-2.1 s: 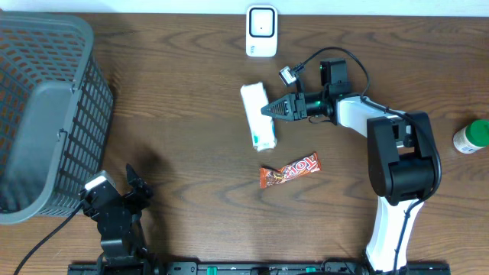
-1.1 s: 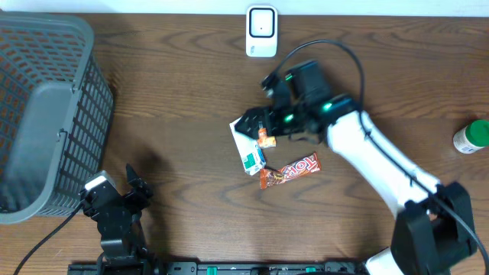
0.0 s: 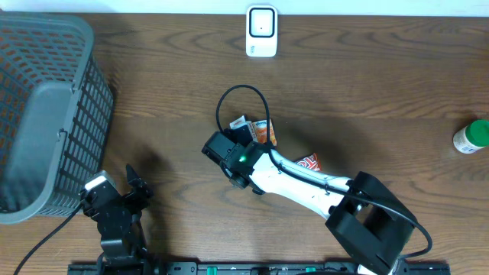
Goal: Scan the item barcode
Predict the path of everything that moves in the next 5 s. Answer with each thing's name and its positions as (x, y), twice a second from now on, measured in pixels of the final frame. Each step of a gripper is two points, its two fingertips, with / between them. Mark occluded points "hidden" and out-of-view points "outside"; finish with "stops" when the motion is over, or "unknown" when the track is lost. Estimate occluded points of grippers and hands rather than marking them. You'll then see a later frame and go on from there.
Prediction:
white and green medicine box: (247, 145) (247, 145) (249, 142) (254, 139) (257, 140) (259, 142) (260, 143) (257, 145) (260, 140) (266, 131) (279, 92)
small orange packet: (264, 134) (266, 132) (271, 130) hidden (267, 126) hidden hidden hidden hidden (275, 128) (275, 128)
robot's right gripper: (240, 166)/(268, 154) (243, 169)/(268, 159) (256, 159)/(269, 154) (264, 150)/(270, 148) (265, 152)/(270, 150) (253, 166)/(277, 152) (255, 166)/(279, 149) (256, 159)/(263, 154) (264, 156)/(272, 153) (266, 144)/(271, 144) (274, 116)/(281, 114)

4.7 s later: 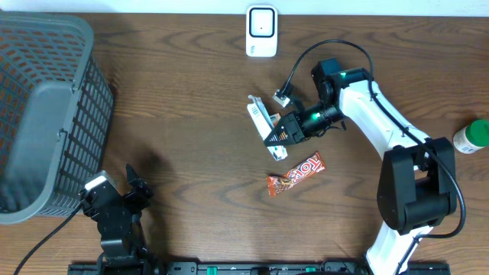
white and green medicine box: (267, 128) (285, 74) (289, 34) (279, 25) (277, 31) (287, 39) hidden (439, 114) (439, 118) stops
robot's right gripper: (267, 143)/(272, 142) (282, 93)/(290, 90) (300, 39)/(309, 37) (280, 37)/(287, 32) (289, 41)/(293, 33) (293, 49)/(297, 41) (358, 55)/(367, 49) (422, 101)/(433, 101) (414, 120)/(450, 132) (364, 76)/(398, 93) (282, 101)/(304, 133)

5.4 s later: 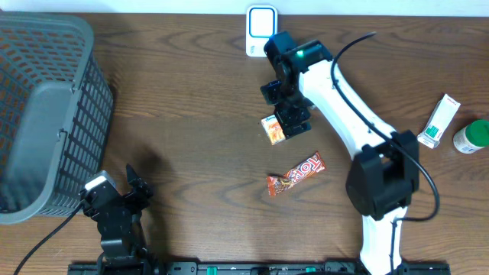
small orange packet: (275, 128) (275, 128) (275, 134) (278, 137) (281, 142) (283, 141) (282, 125) (278, 108) hidden hidden hidden
robot's right gripper: (271, 104)/(287, 135) (270, 116)/(290, 141) (268, 123)/(286, 143) (274, 131)/(293, 144) (273, 138)/(293, 148) (273, 134)/(292, 146) (273, 119)/(289, 132) (274, 73)/(292, 81) (261, 27)/(281, 29) (262, 15)/(280, 17) (268, 35)/(288, 36)

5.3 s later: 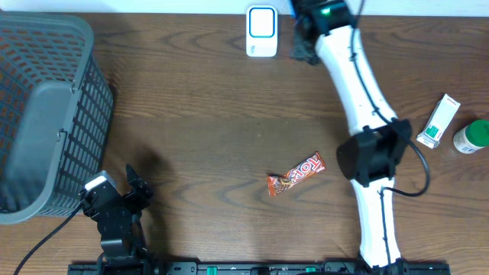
small orange packet: hidden (409, 98) (431, 110) hidden (423, 108) stops
red-orange candy bar: (296, 173) (296, 173) (296, 173) (296, 173) (296, 173) (296, 173) (296, 173) (271, 157) (231, 140) (213, 160) (268, 128)
robot's right gripper: (312, 52)/(331, 51) (405, 96)/(422, 98) (415, 105)/(452, 118) (335, 82)/(373, 95) (257, 161)/(294, 148) (261, 180)/(293, 169) (269, 187)/(297, 177) (291, 185)/(291, 185) (221, 151)/(221, 151) (217, 160)/(217, 160) (279, 123)/(301, 125)

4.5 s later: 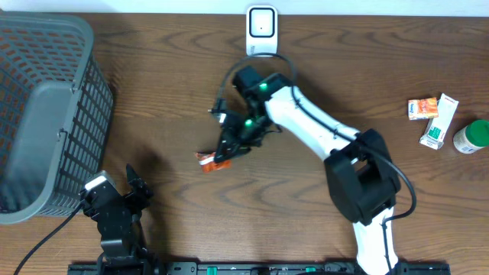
red-orange candy bar: (213, 160) (268, 128) (269, 128) (270, 128) (270, 128) (270, 128) (270, 124) (271, 119) (272, 113) (249, 119) (227, 125)
robot's right gripper: (217, 160)/(217, 160) (279, 123)/(301, 125) (301, 107)/(301, 107) (269, 113)/(269, 113) (270, 117)/(270, 117) (274, 133)/(303, 123) (272, 138)/(290, 123) (278, 135)/(278, 135) (278, 120)/(278, 120) (253, 118)/(253, 118) (235, 132)/(235, 132)

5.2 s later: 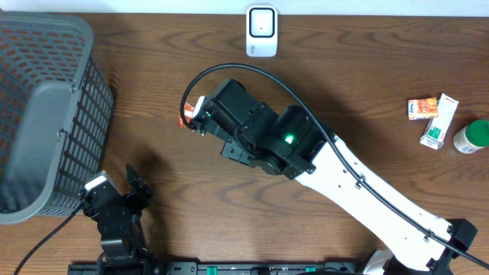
red-orange candy bar: (218, 127) (226, 132) (246, 150) (249, 150) (245, 152) (241, 153) (238, 154) (238, 154) (238, 154) (242, 155) (247, 155)
robot's right gripper: (237, 128)/(237, 128) (249, 134)/(249, 134) (244, 159)/(256, 146) (251, 146)/(277, 130) (279, 143)/(279, 143) (259, 148)/(259, 148) (251, 164)/(251, 164) (253, 144)/(253, 144) (248, 153)/(248, 153) (235, 163)/(235, 163) (236, 168)/(236, 168)

